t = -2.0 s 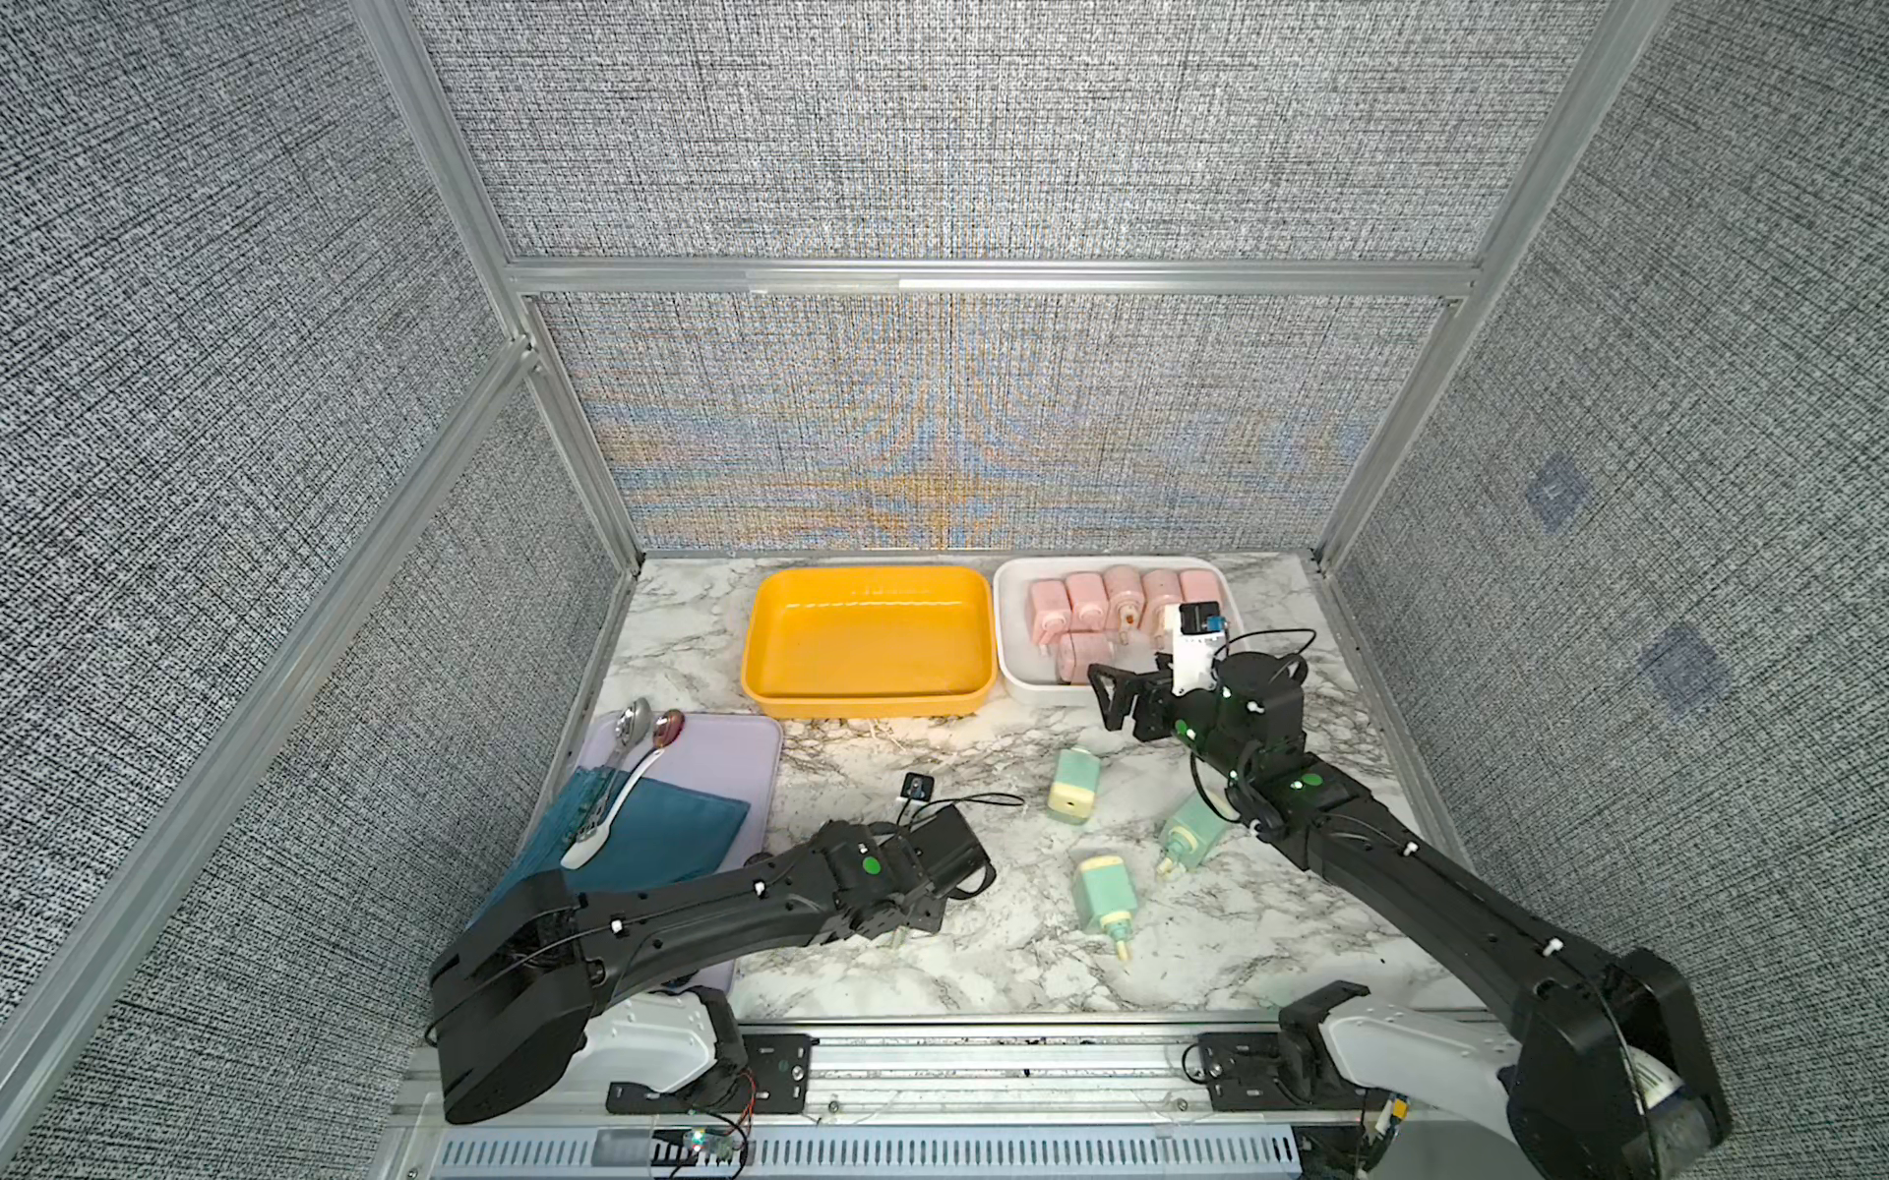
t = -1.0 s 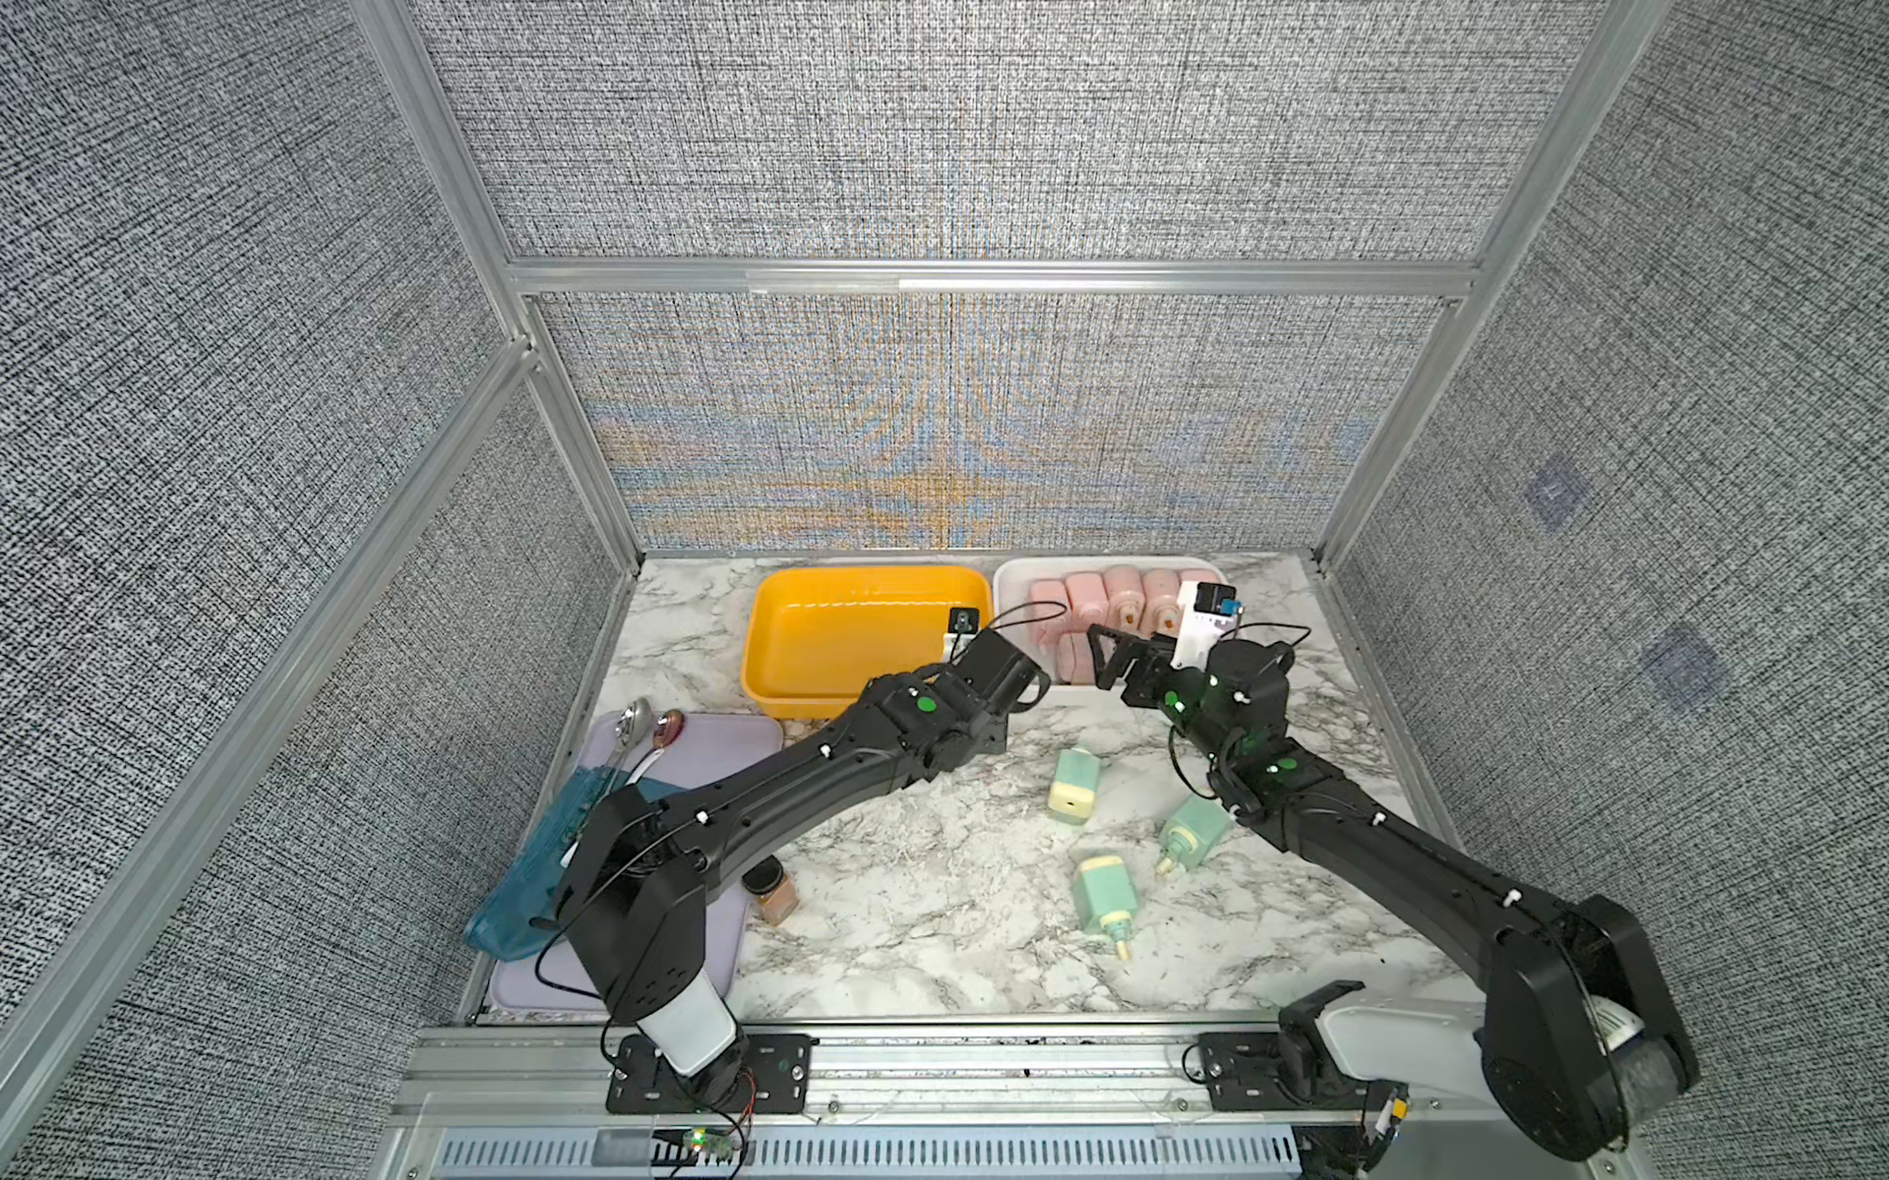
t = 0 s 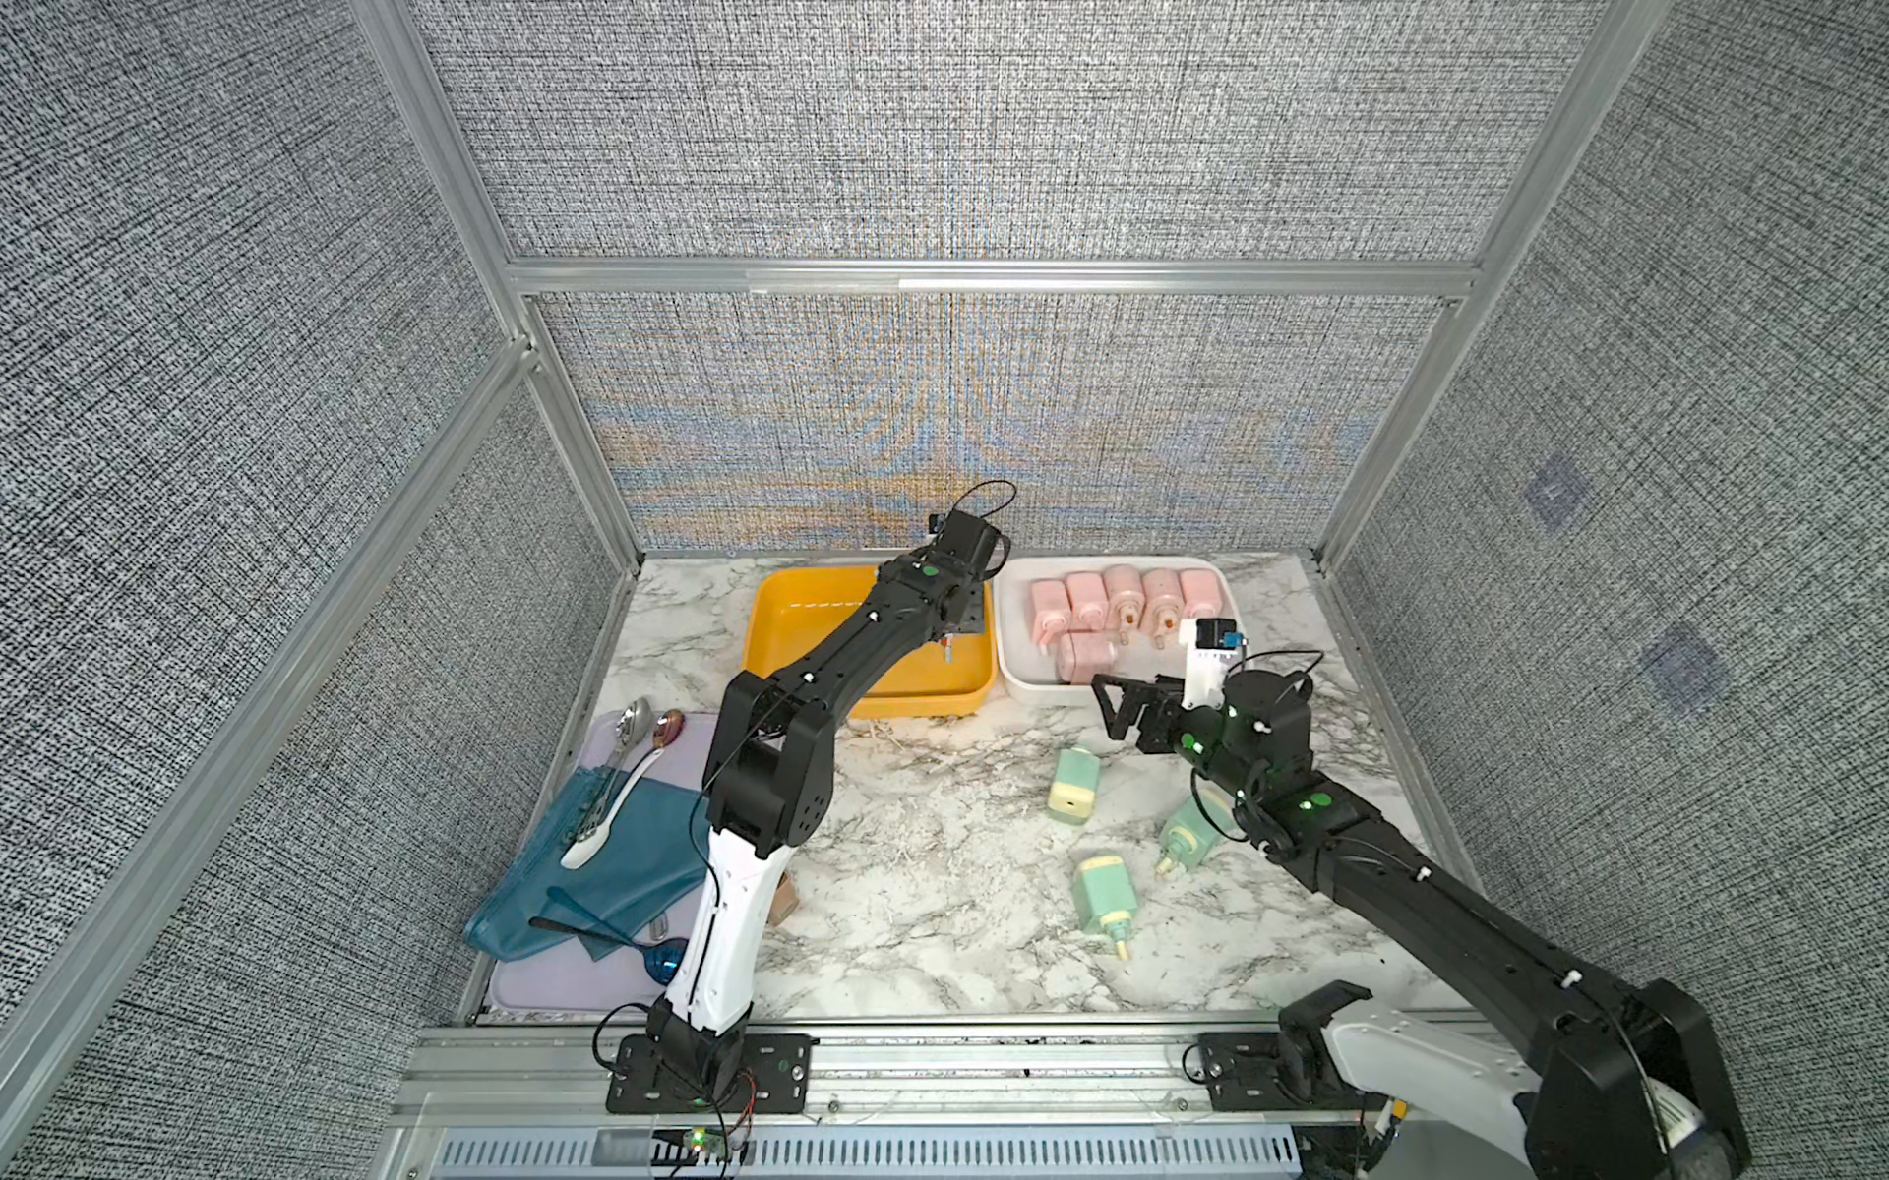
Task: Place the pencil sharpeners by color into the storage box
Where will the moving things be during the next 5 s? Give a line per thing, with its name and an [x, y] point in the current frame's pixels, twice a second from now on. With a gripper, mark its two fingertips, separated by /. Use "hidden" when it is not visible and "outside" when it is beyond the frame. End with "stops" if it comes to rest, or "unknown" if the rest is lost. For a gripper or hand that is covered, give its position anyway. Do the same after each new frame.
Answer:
robot's left gripper: [924, 609]/[966, 609] [920, 637]/[960, 635] [931, 637]/[970, 635] [935, 646]/[974, 643] [937, 647]/[976, 645] [927, 642]/[971, 638] [931, 644]/[981, 637] [924, 642]/[985, 630] [920, 635]/[987, 624] [914, 652]/[983, 642] [898, 689]/[968, 681]
robot's right gripper: [1094, 679]/[1154, 681] [1094, 684]/[1154, 688] [1094, 680]/[1155, 683] [1090, 677]/[1151, 681] [1089, 679]/[1150, 683] [1088, 682]/[1149, 685] [1088, 687]/[1150, 690] [1086, 689]/[1147, 692] [1066, 727]/[1129, 730] [1038, 749]/[1106, 759] [1033, 778]/[1102, 788]

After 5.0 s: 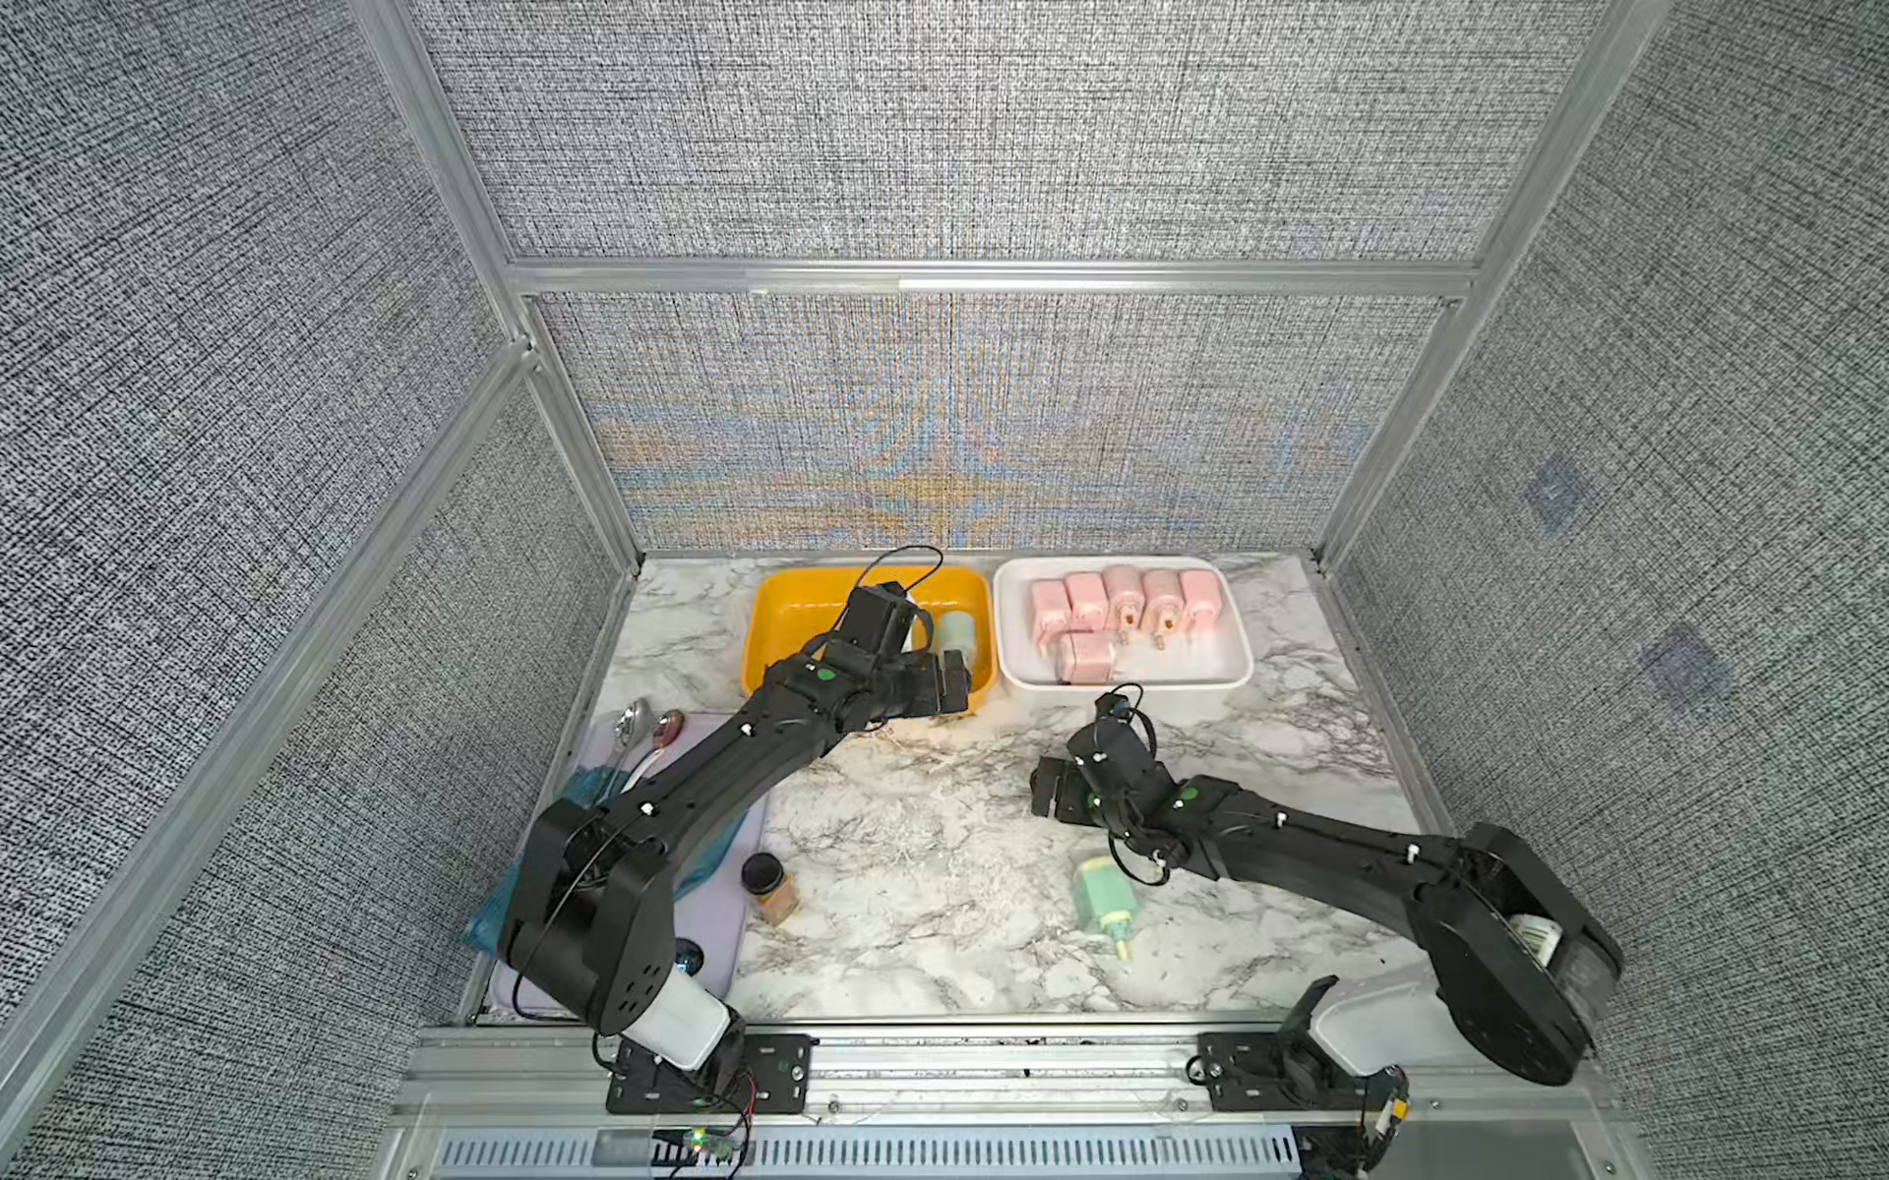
green pencil sharpener: hidden [1074, 782] [1074, 780] [1074, 777] [1048, 762] [1019, 740] [1013, 731] [1017, 741] stops
robot's left gripper: [898, 689]/[968, 681] [896, 687]/[966, 678] [893, 687]/[964, 678] [889, 684]/[961, 676] [882, 667]/[956, 670] [910, 679]/[971, 717] [955, 712]/[984, 786] [979, 709]/[997, 789] [983, 714]/[1003, 789] stops
robot's right gripper: [1033, 778]/[1102, 788] [1053, 790]/[1123, 796] [1071, 799]/[1123, 797] [1070, 792]/[1110, 788] [1043, 784]/[1080, 766] [1015, 767]/[1035, 730] [1026, 752]/[1031, 710] stops

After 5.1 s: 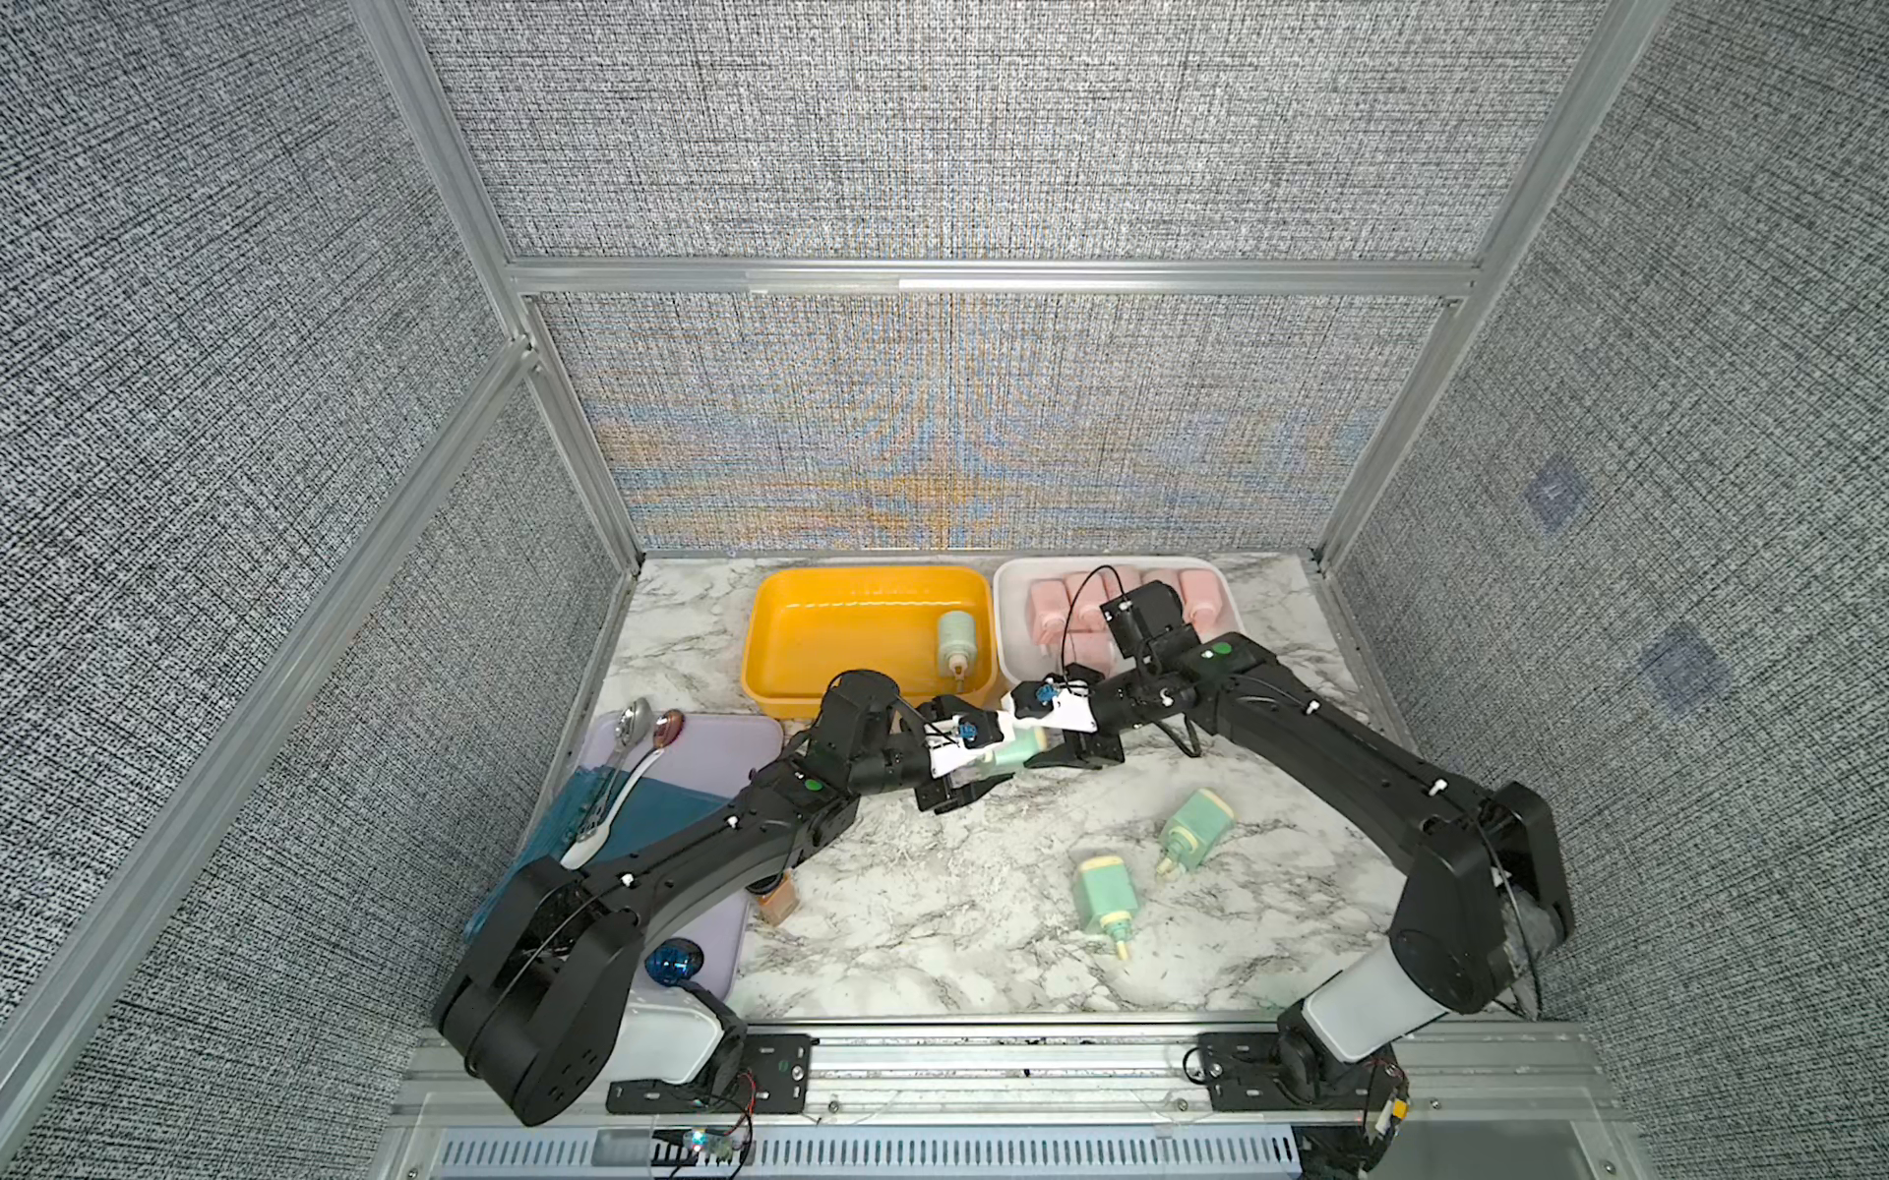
green pencil sharpener: [1009, 749] [1009, 749] [1009, 746] [989, 708] [944, 656] hidden hidden hidden hidden hidden [915, 637]
robot's left gripper: [994, 718]/[1010, 776] [993, 722]/[1007, 773] [993, 724]/[1005, 768] [965, 692]/[990, 729] [919, 652]/[957, 675] [872, 619]/[916, 624] [858, 618]/[899, 615] [865, 627]/[904, 620] [880, 638]/[917, 631] stops
robot's right gripper: [1027, 763]/[1019, 718] [1021, 769]/[1012, 723] [1020, 767]/[1012, 721] [1029, 752]/[1040, 670] [1095, 608]/[1172, 572] [1130, 596]/[1206, 593] [1149, 628]/[1223, 636] [1155, 651]/[1227, 660] [1167, 652]/[1239, 666] [1173, 645]/[1247, 660] [1181, 643]/[1257, 659]

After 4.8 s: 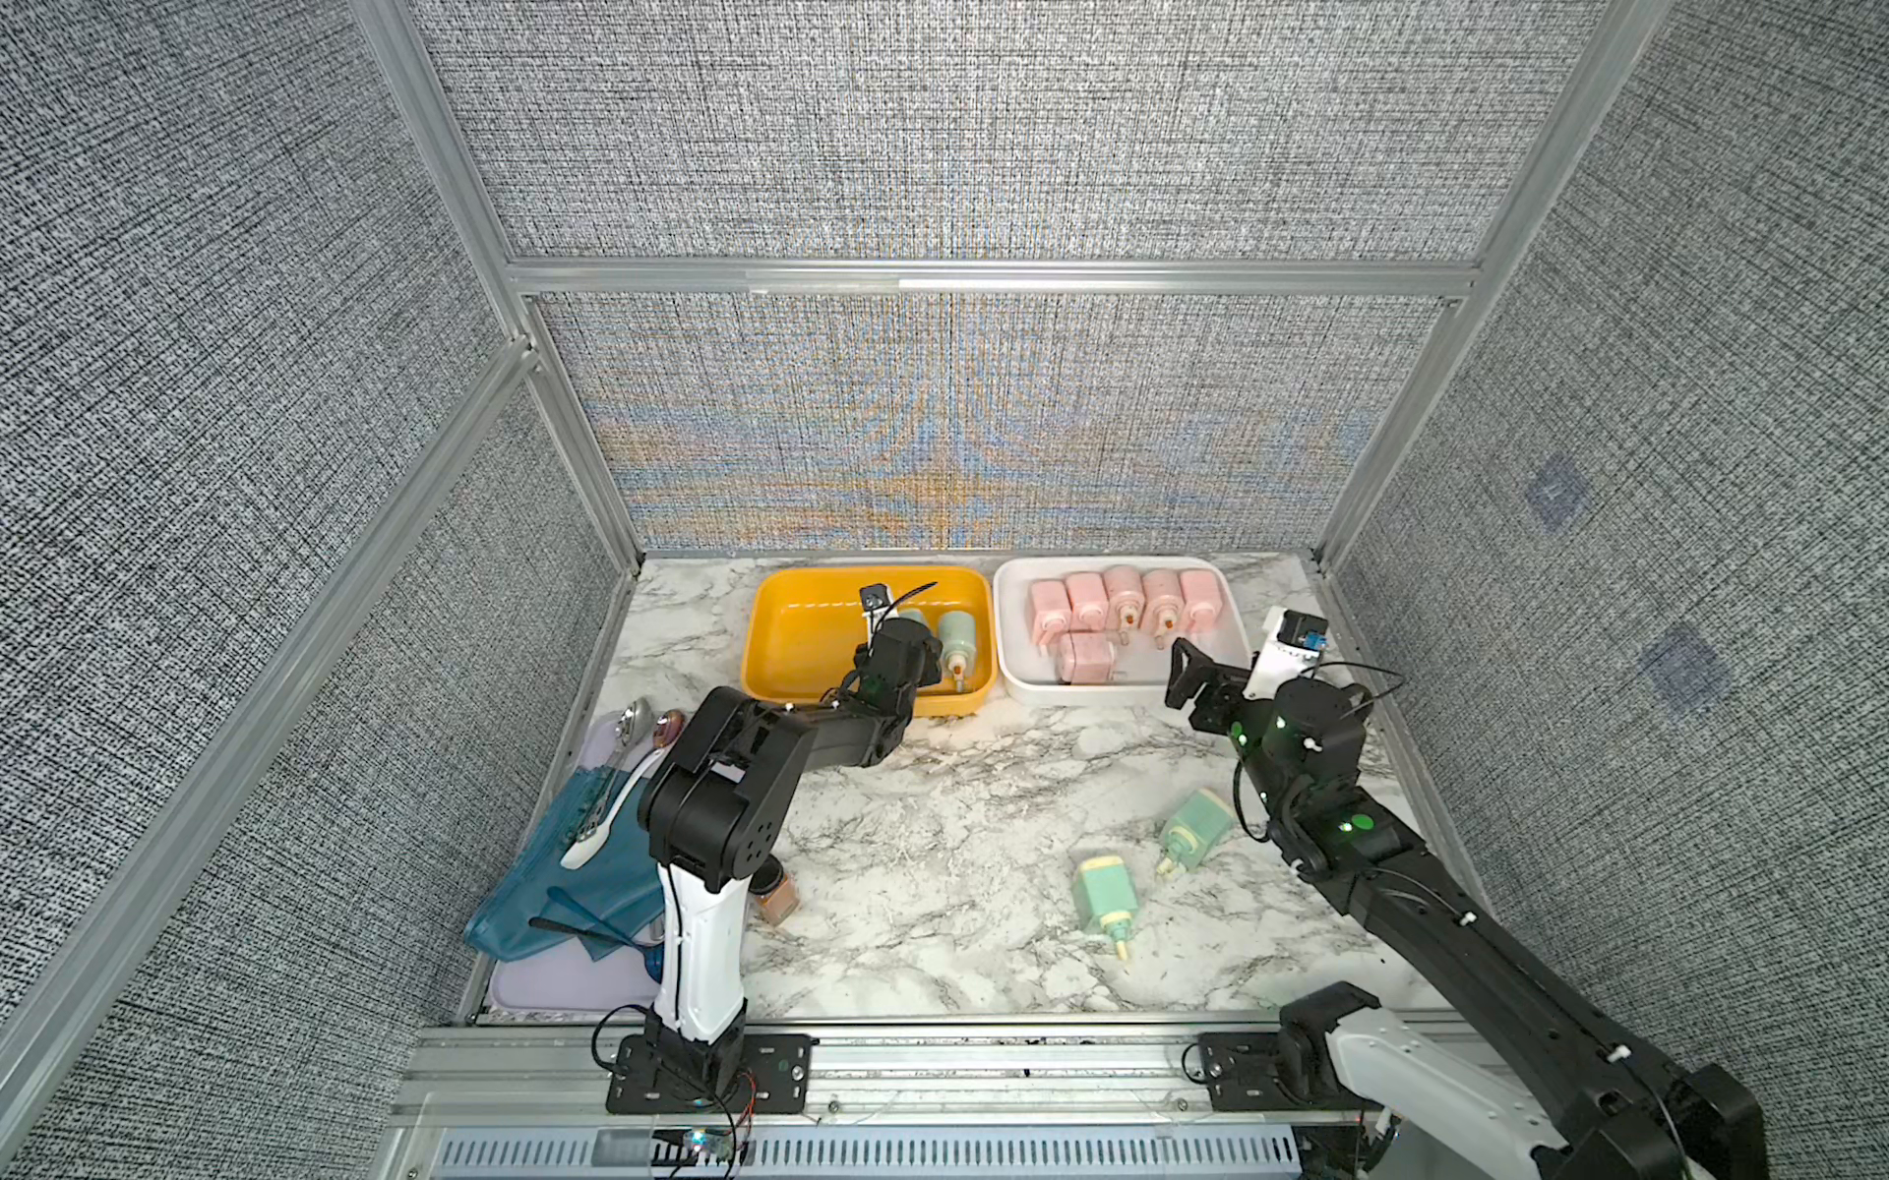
green pencil sharpener: [1107, 897] [1107, 897] [1107, 897] [1107, 897] [1107, 897] [1107, 897] [1107, 897] [1107, 897] [1107, 897] [1099, 884] [1075, 845]
robot's left gripper: [887, 642]/[923, 633] [885, 649]/[927, 639] [879, 636]/[937, 623] [885, 631]/[948, 616] [885, 635]/[949, 624] [876, 616]/[945, 612] [879, 655]/[952, 654] [869, 687]/[943, 686] stops
robot's right gripper: [1177, 642]/[1252, 658] [1184, 644]/[1260, 660] [1184, 645]/[1261, 662] [1181, 646]/[1257, 662] [1176, 652]/[1250, 667] [1146, 689]/[1216, 696] [1078, 740]/[1146, 745] [1060, 843]/[1133, 843] [1066, 872]/[1123, 869] [1078, 874]/[1114, 870] [1059, 850]/[1101, 847]

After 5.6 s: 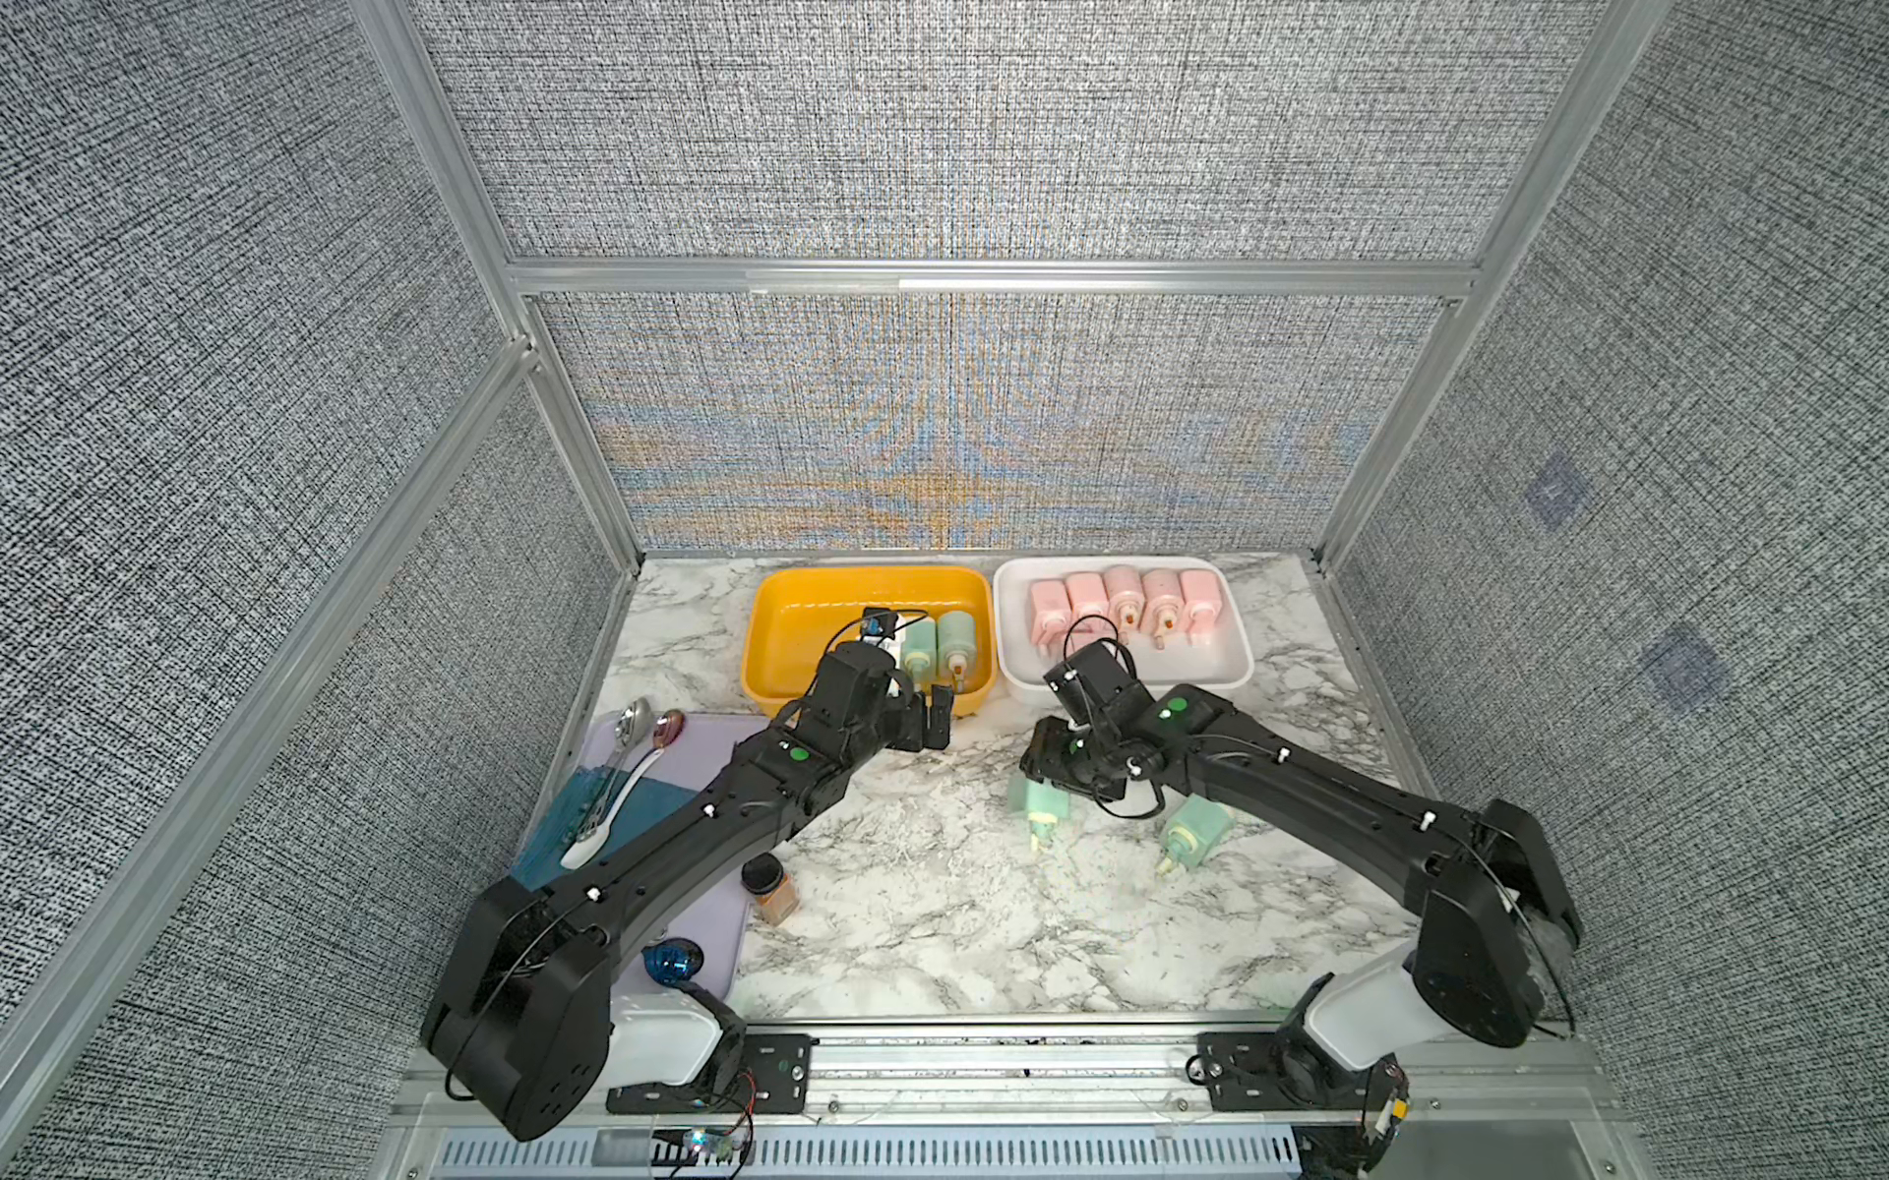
green pencil sharpener: [1045, 796] [1034, 780] [1025, 757] [1024, 747] [1028, 743] [1031, 738] [1030, 736] [1019, 741] [1009, 745] [974, 713] [939, 677]
robot's left gripper: [878, 686]/[951, 695] [941, 701]/[999, 749] [980, 711]/[1021, 787] [999, 718]/[1031, 793] [1007, 723]/[1033, 785] [1017, 730]/[1035, 779] [1017, 729]/[1035, 771] [1021, 727]/[1039, 770] [996, 733]/[1020, 775] [935, 696]/[972, 724] [908, 674]/[950, 694]
robot's right gripper: [1025, 764]/[1064, 776] [1038, 739]/[1064, 774] [1034, 716]/[1053, 756] [1027, 722]/[1046, 761] [1026, 722]/[1044, 762] [1029, 720]/[1046, 760] [1030, 715]/[1046, 756] [1037, 711]/[1052, 752] [1057, 668]/[1084, 735] [1048, 634]/[1095, 672] [1030, 665]/[1095, 667]

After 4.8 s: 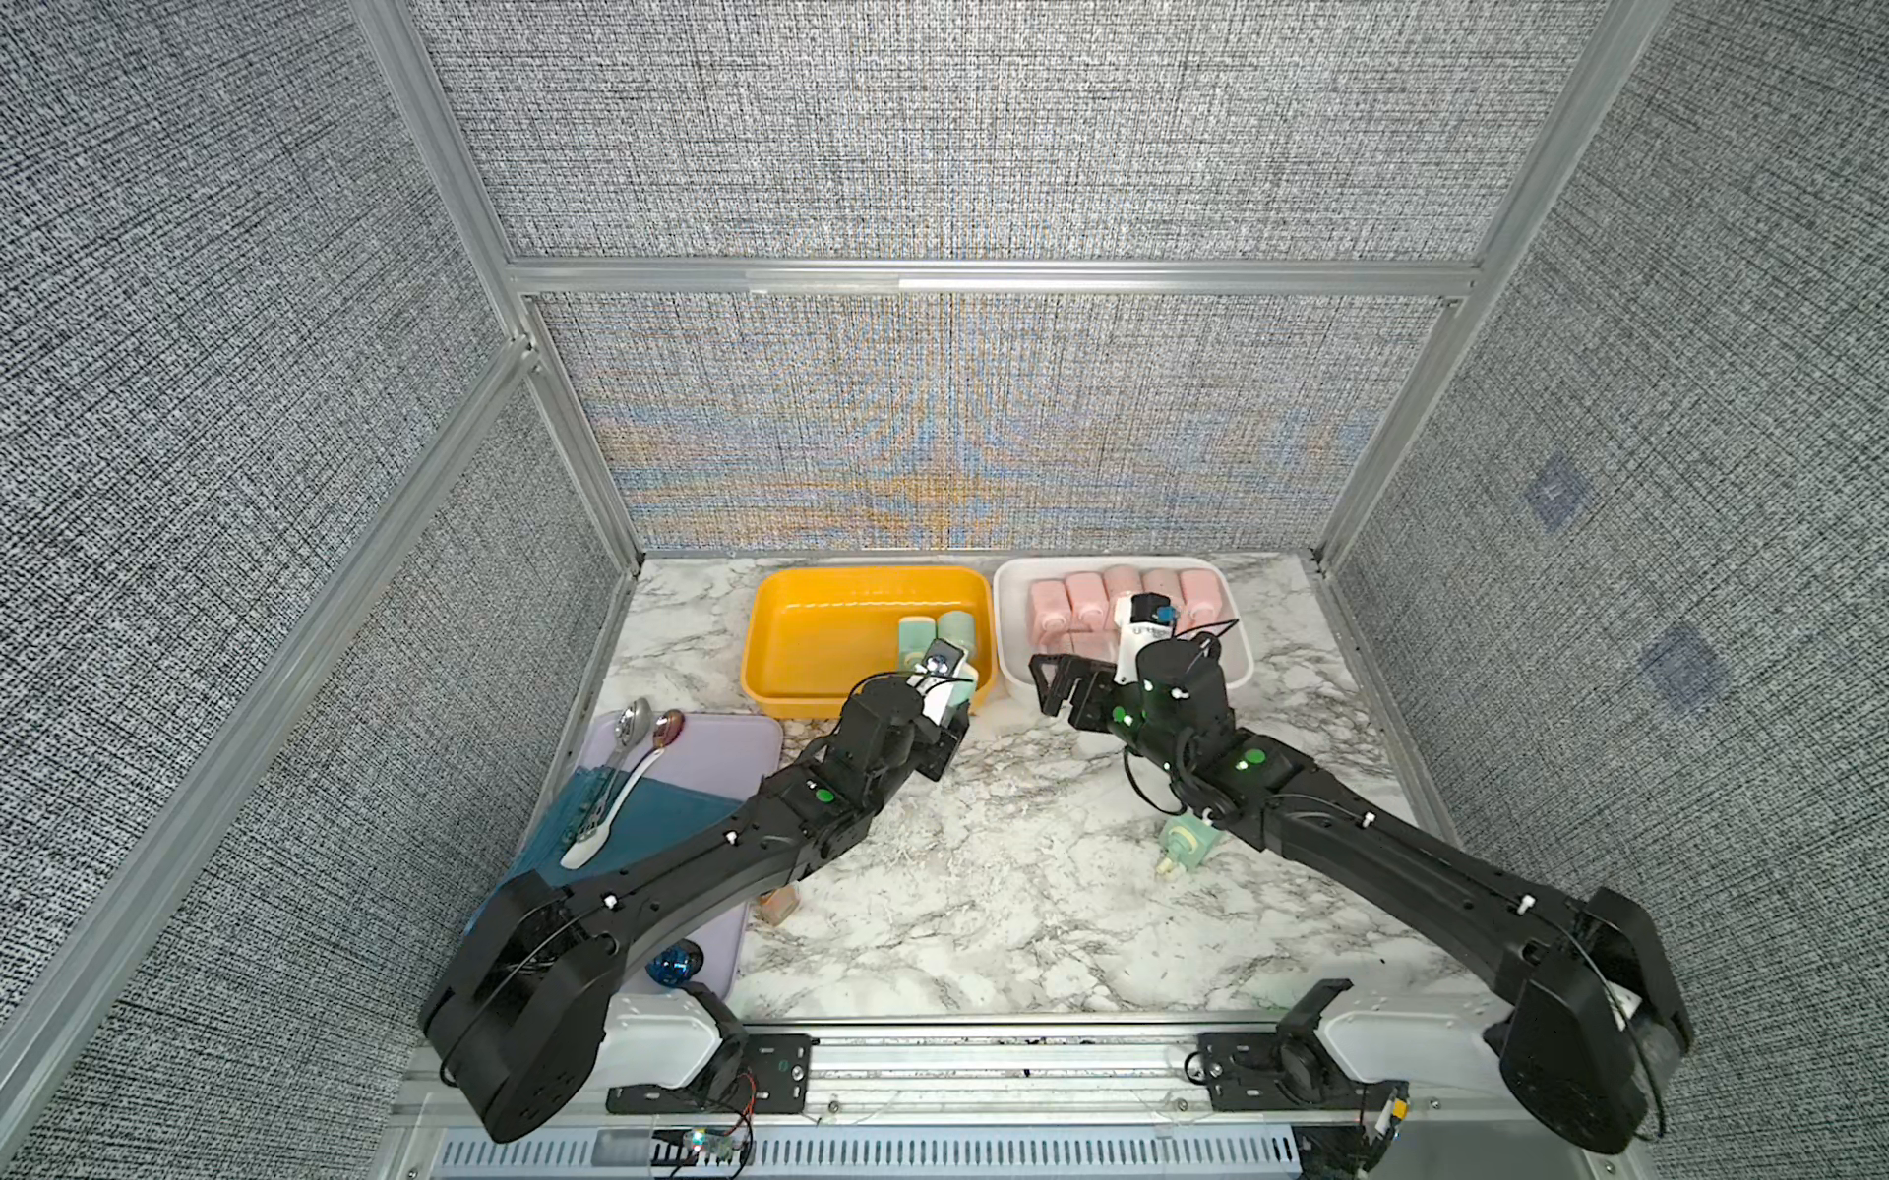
green pencil sharpener: [950, 687] [921, 661] [882, 639] [856, 622] [857, 628] [859, 634] hidden [874, 646] stops
robot's left gripper: [924, 682]/[964, 705] [885, 655]/[929, 670] [846, 636]/[890, 641] [831, 626]/[872, 621] [834, 633]/[871, 623] [838, 639]/[874, 629] [839, 647]/[875, 637] [844, 648]/[880, 640] [847, 643]/[883, 635] [849, 646]/[894, 638] [836, 628]/[895, 608]

